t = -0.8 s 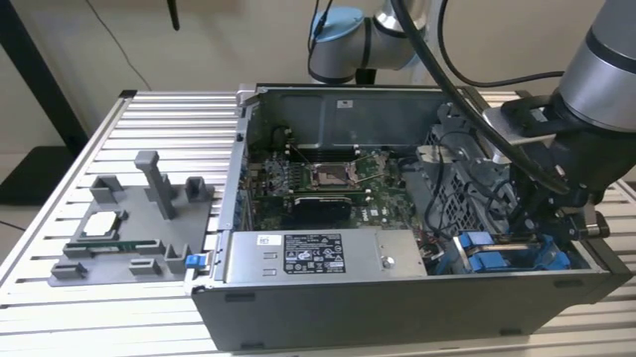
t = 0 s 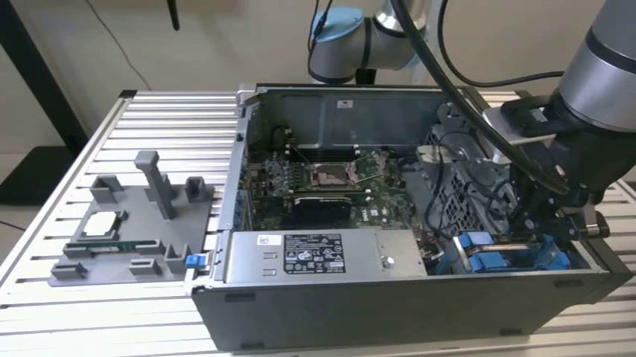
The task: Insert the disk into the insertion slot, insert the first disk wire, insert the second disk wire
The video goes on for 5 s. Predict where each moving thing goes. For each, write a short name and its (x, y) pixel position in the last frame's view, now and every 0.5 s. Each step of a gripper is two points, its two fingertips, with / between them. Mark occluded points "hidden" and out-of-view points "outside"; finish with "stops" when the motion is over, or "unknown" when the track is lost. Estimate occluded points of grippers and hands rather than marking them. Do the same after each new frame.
gripper: (521, 224)/(521, 224) (520, 225)/(520, 225) (519, 227)/(519, 227) (518, 227)/(518, 227) (516, 230)/(516, 230) (515, 232)/(515, 232) (506, 192)/(540, 255) (514, 179)/(552, 242) (524, 165)/(564, 229) (533, 150)/(577, 215) (536, 144)/(582, 209)

